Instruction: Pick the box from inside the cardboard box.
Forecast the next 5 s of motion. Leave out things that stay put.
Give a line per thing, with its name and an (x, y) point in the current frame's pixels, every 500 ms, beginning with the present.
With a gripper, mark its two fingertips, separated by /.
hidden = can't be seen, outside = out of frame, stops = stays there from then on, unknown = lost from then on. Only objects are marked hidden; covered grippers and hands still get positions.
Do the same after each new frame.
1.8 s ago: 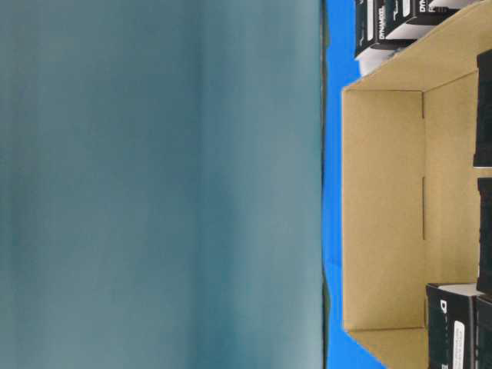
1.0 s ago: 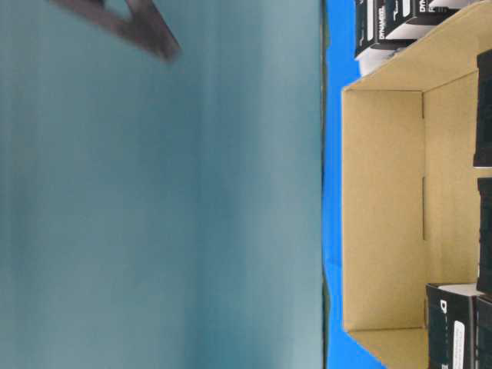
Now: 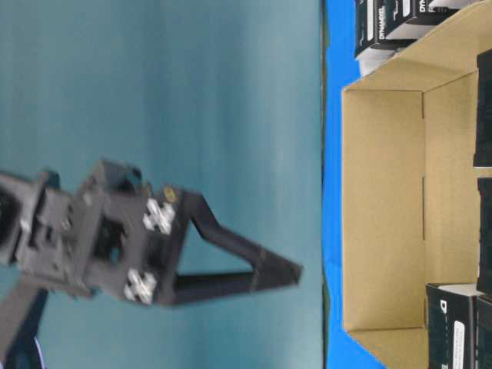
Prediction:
small black and white Dynamixel box: (457, 329) (457, 329) (457, 329) (455, 328) (454, 327) (455, 326) (447, 327) (384, 272) (262, 133) (188, 49) hidden
black robot gripper: (300, 274)/(295, 270) (379, 309)/(363, 298) (458, 345)/(430, 327) (471, 345)/(446, 328) (484, 345)/(461, 330) (490, 347)/(477, 332) (485, 347)/(471, 331) (423, 278)/(402, 270) (294, 124)/(282, 128) (215, 31)/(209, 42) outside

